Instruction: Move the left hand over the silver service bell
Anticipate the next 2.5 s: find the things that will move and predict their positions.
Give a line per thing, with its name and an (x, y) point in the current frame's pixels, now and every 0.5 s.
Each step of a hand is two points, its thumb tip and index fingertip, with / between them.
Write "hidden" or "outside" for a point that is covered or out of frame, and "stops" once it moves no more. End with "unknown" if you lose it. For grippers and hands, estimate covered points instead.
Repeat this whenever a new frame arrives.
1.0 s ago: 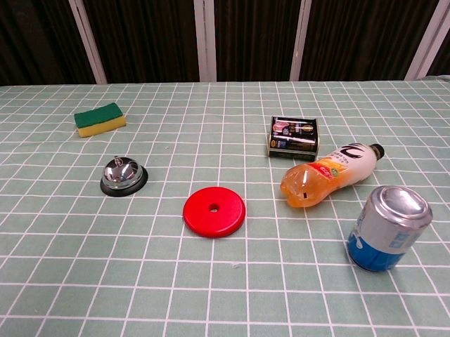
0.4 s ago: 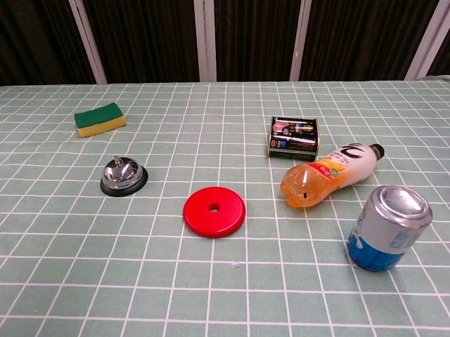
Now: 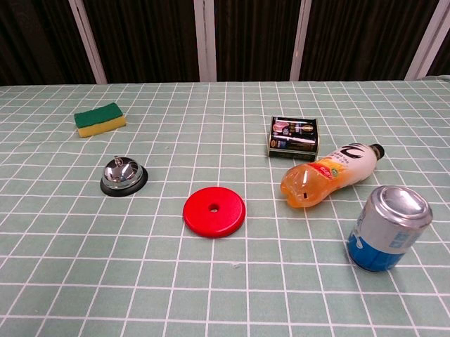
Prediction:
left robot hand: outside (11, 163)/(59, 109) (82, 183)/(124, 143) (79, 187)/(119, 148) (82, 200)/(118, 157) (34, 165)/(73, 91)

